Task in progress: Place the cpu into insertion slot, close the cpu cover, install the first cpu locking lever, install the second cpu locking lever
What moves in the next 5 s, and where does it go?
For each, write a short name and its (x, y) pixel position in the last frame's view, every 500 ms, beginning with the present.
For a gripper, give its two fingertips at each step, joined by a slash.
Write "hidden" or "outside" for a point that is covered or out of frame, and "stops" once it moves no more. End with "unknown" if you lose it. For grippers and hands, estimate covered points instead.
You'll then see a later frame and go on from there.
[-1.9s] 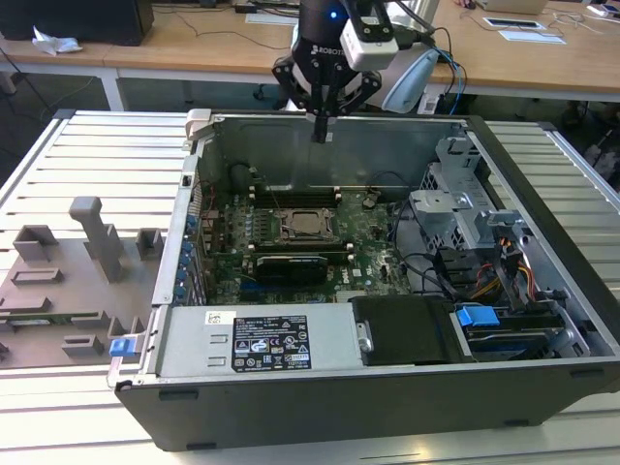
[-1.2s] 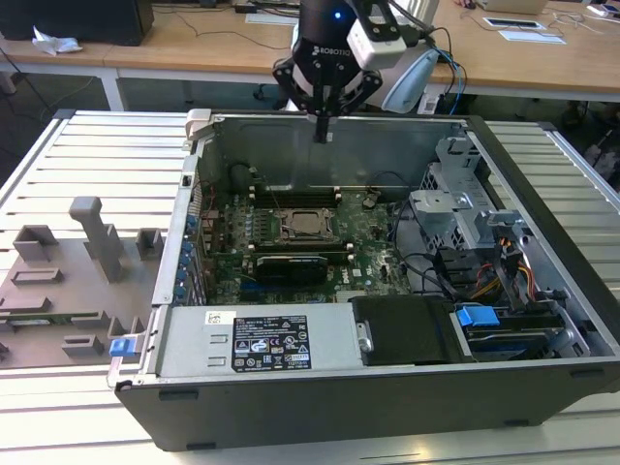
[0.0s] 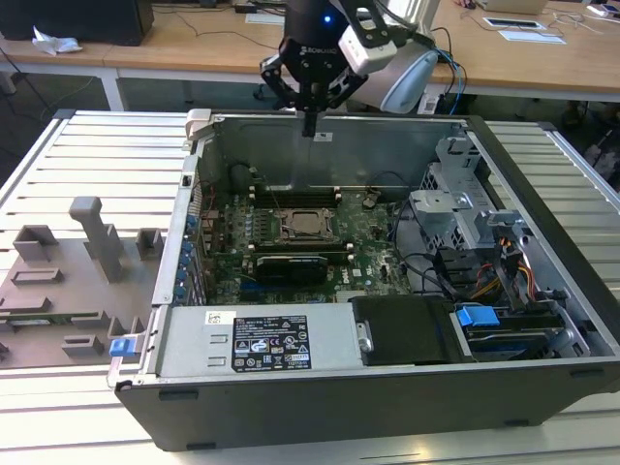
gripper: (309, 135)/(308, 135) (294, 136)/(294, 136) (286, 144)/(286, 144) (283, 150)/(282, 150) (280, 156)/(280, 156) (274, 161)/(274, 161) (263, 167)/(263, 167) (259, 171)/(258, 171) (257, 174)/(257, 174) (257, 178)/(257, 178) (262, 181)/(261, 181)

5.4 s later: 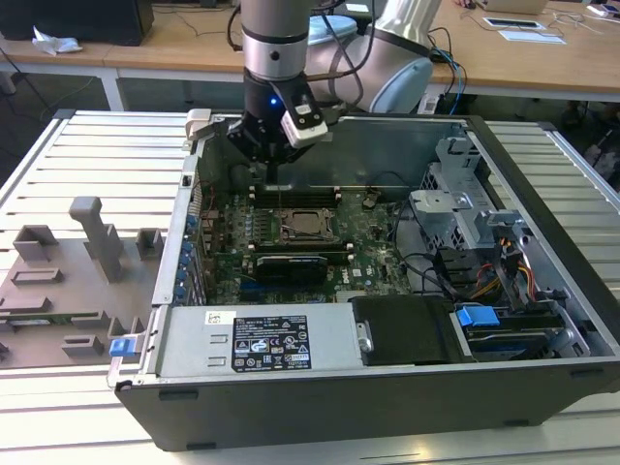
metal cpu locking lever: (280, 193) (288, 196) (295, 198) (301, 201) (301, 201) (301, 201) (301, 201) (302, 202) (302, 204) stops
gripper: (273, 181)/(272, 181) (287, 181)/(287, 181) (300, 182)/(300, 182) (304, 182)/(303, 182) (303, 187)/(303, 187) (301, 196)/(301, 196) (297, 199)/(297, 199) (300, 199)/(300, 199) (307, 201)/(307, 201) (309, 204)/(309, 204) (311, 206)/(311, 206)

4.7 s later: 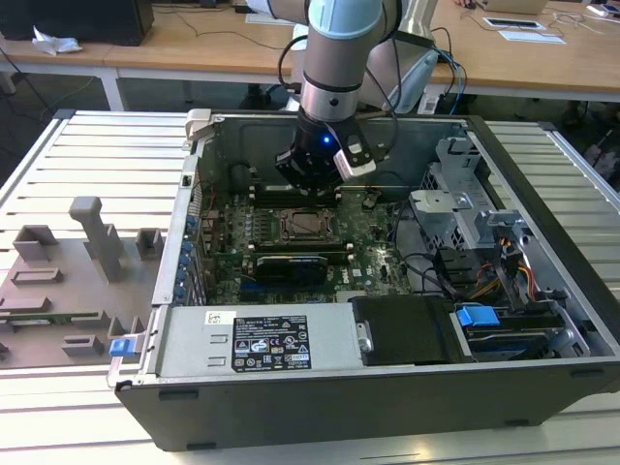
gripper: (310, 205)/(310, 205) (312, 207)/(311, 207) (313, 209)/(312, 209) (314, 208)/(314, 208) (315, 206)/(314, 206) (315, 216)/(315, 216) (316, 225)/(316, 225) (316, 220)/(316, 220) (318, 211)/(317, 211) (319, 198)/(319, 198) (321, 185)/(320, 185)

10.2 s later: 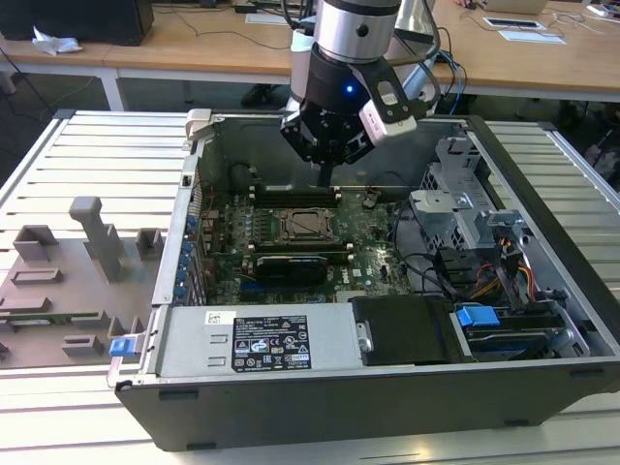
gripper: (323, 186)/(323, 186) (323, 193)/(323, 193) (323, 201)/(322, 201) (322, 207)/(321, 207) (321, 214)/(321, 214) (320, 221)/(320, 221) (320, 224)/(319, 224) (319, 227)/(319, 227) (316, 228)/(315, 228) (308, 226)/(308, 226) (303, 234)/(303, 234)

